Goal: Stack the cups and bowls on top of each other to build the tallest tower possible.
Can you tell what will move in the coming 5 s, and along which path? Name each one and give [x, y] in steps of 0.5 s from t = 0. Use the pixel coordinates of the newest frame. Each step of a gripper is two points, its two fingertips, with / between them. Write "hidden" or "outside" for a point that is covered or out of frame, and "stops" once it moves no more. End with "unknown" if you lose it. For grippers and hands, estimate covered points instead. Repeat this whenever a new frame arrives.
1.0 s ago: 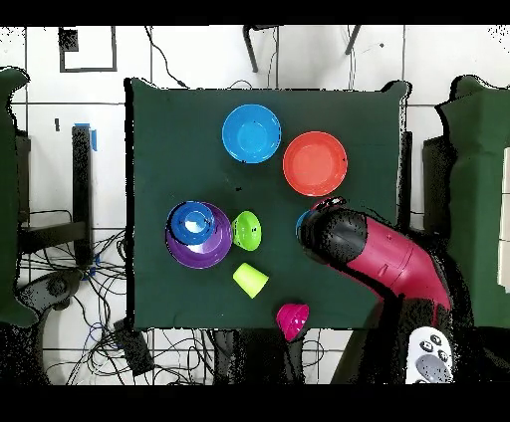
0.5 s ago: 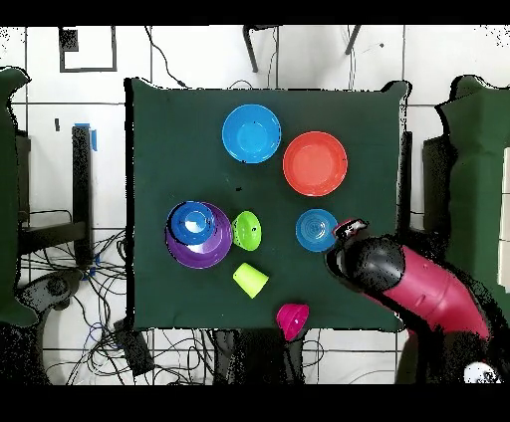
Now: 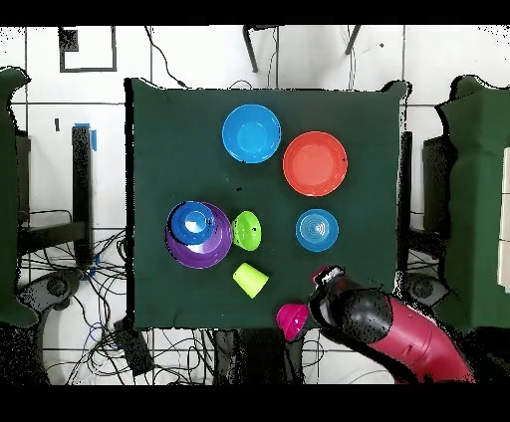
gripper: [332, 271]/[342, 285] [306, 296]/[318, 307] [297, 297]/[311, 306] [290, 294]/[304, 302] [285, 294]/[299, 302] [274, 299]/[288, 306] [269, 297]/[283, 304] [256, 291]/[270, 297] [247, 294]/[260, 299] [243, 301]/[257, 305] [243, 302]/[257, 305]

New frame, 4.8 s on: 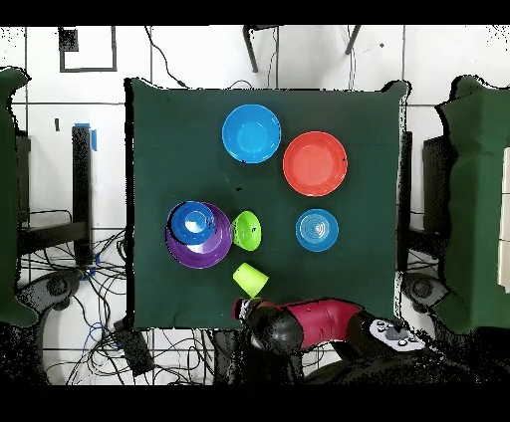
gripper: [241, 302]/[255, 306] [251, 293]/[266, 296] [270, 269]/[285, 273] [284, 240]/[300, 246] [274, 208]/[289, 214] [239, 192]/[254, 198] [216, 172]/[231, 178] [243, 156]/[257, 162] [246, 148]/[260, 155] [226, 147]/[240, 153] [218, 143]/[232, 149]

